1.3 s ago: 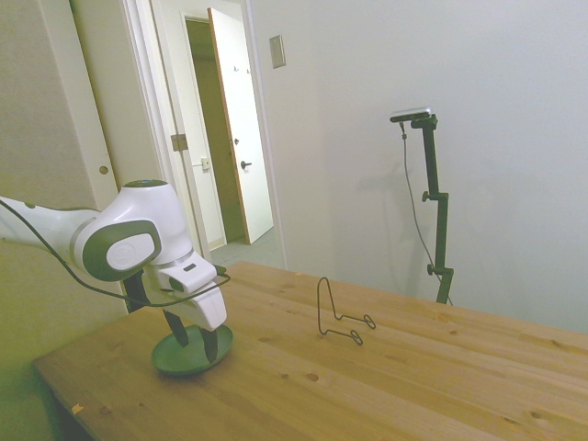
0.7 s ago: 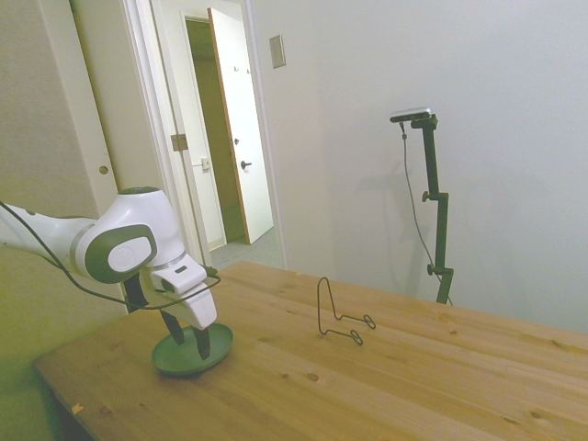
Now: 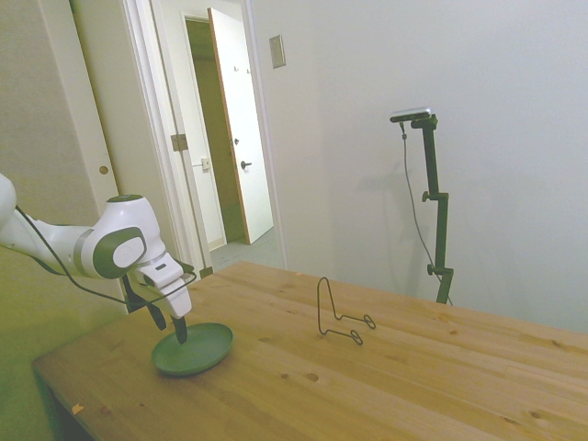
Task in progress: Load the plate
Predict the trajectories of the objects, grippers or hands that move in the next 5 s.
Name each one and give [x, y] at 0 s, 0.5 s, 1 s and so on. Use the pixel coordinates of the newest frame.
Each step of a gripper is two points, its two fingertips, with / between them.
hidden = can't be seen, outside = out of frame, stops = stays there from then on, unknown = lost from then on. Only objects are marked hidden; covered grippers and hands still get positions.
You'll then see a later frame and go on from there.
green plate: [193, 349] [193, 349] [193, 349] [193, 349] [193, 349] [193, 349] [193, 349] [192, 351] [189, 351] [185, 340] [187, 316]
gripper: [183, 339]/[165, 327] [176, 333]/[159, 321] [166, 326]/[150, 320] [172, 333]/[158, 330] [174, 337]/[161, 336] [176, 339]/[163, 338] [176, 341]/[167, 341] [174, 344]/[170, 343] [176, 338]/[176, 338] [170, 321]/[170, 321] [172, 290]/[172, 290]

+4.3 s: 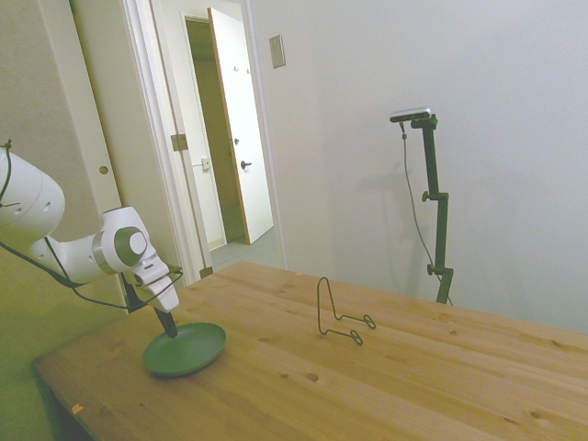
green plate: [185, 349] [186, 325] [191, 299] [218, 266] [266, 254] [301, 252] [323, 258] [337, 266] [334, 277] [334, 286] [337, 289]
gripper: [173, 332]/[173, 332] [169, 302]/[169, 302] [178, 261]/[178, 261] [205, 227]/[205, 227] [259, 212]/[259, 212] [297, 212]/[297, 212] [313, 216]/[313, 216] [321, 225]/[321, 225] [323, 232]/[323, 232] [324, 248]/[324, 248] [322, 251]/[322, 251]

